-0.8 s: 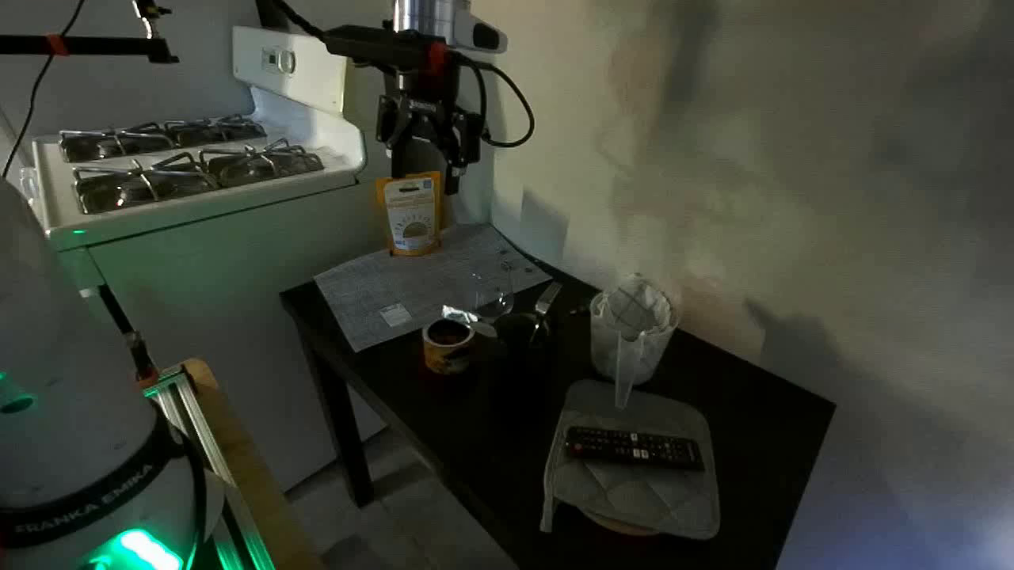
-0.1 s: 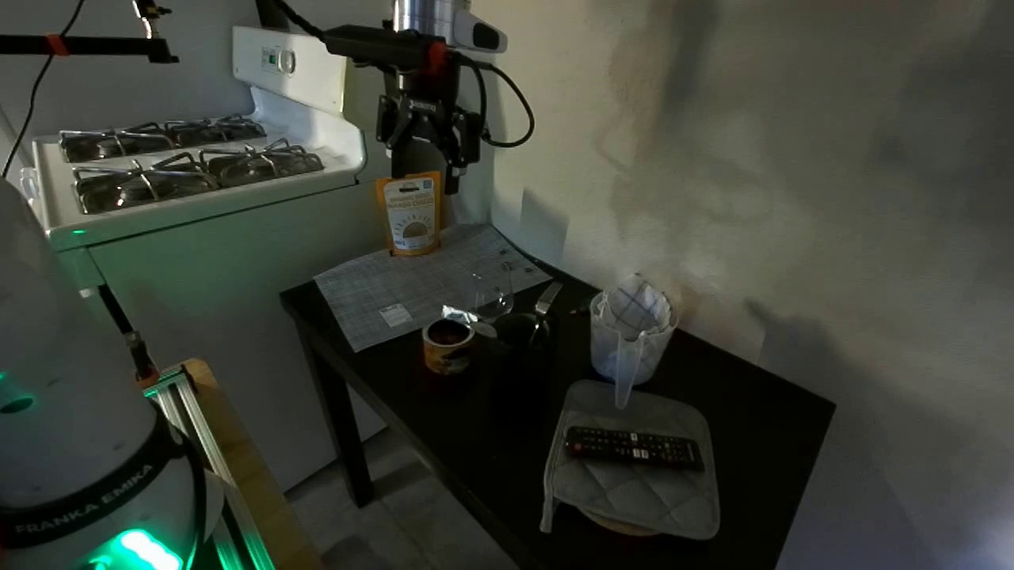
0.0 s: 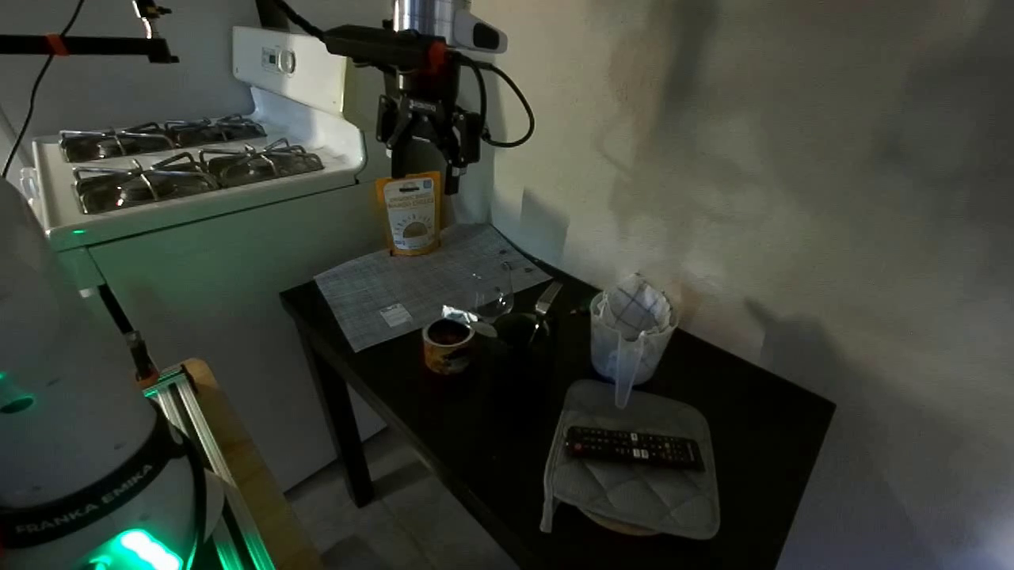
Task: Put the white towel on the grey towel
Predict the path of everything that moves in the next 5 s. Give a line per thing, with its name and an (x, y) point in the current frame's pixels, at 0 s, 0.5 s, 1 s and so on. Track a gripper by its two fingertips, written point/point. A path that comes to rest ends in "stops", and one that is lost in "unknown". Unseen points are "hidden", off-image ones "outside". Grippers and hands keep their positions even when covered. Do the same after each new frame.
clear plastic lid: (642, 301) (642, 301) (642, 301) (642, 301) (642, 301) (642, 301) (642, 301) (641, 301) (641, 302) (640, 304) (635, 276)
gripper: (452, 194)/(403, 180) (455, 197)/(406, 183) (477, 246)/(428, 226) (483, 278)/(438, 253) (585, 265)/(544, 239) (643, 250)/(610, 223) (635, 266)/(612, 232) (643, 294)/(628, 258) (645, 293)/(638, 277) (641, 286)/(639, 282) (642, 267)/(640, 263)

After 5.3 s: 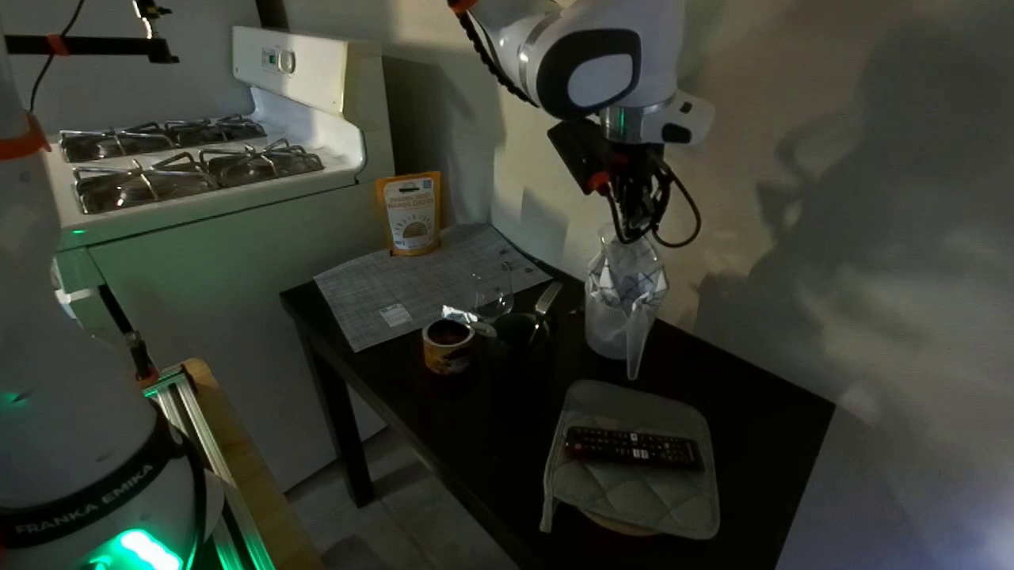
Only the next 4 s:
white checkered towel: (626, 291) (621, 245) (617, 142) (497, 116) (440, 196) (421, 229) (414, 250) (422, 261) (429, 273)
clear plastic lid: (629, 249) (645, 172) (641, 44) (524, 31) (462, 124) (442, 169) (433, 201) (441, 224) (450, 247)
gripper: (633, 237)/(630, 233) (645, 171)/(641, 168) (640, 35)/(635, 34) (514, 18)/(510, 16) (449, 120)/(445, 117) (413, 171)/(408, 168) (426, 181)/(422, 178) (447, 204)/(443, 202) (447, 243)/(439, 235)

